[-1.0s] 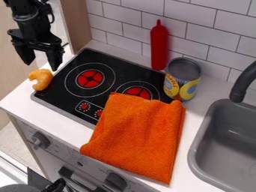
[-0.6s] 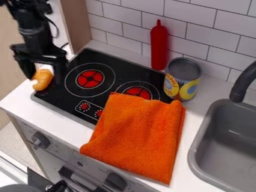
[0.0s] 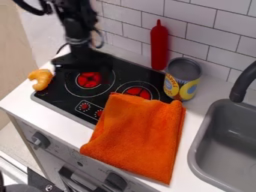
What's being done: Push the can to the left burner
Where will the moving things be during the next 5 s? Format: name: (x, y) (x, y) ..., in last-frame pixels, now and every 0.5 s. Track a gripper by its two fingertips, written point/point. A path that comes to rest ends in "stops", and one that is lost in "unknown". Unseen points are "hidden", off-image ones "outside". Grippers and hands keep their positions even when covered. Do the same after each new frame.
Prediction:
yellow pineapple can: (182, 79) (182, 79) (182, 79) (182, 79) (182, 79) (180, 79) (172, 78) (156, 77) (140, 76) (122, 73) (103, 69)
black robot gripper: (70, 87)/(105, 84) (116, 101)/(152, 92) (159, 106)/(189, 93) (183, 104)/(206, 85) (197, 99)/(211, 78) (203, 97)/(208, 77) (196, 96)/(200, 76) (175, 97)/(184, 77) (154, 99)/(168, 79) (133, 94)/(149, 74) (112, 85)/(128, 65)

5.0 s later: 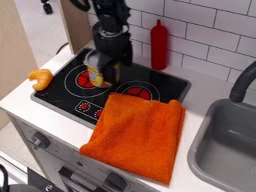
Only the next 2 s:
yellow pineapple can: (103, 69) (88, 67) (78, 66) (74, 66) (74, 66)
black robot gripper: (112, 85)/(128, 65) (95, 80)/(112, 63) (83, 79)/(101, 61) (87, 76)/(111, 62) (84, 78)/(118, 71)

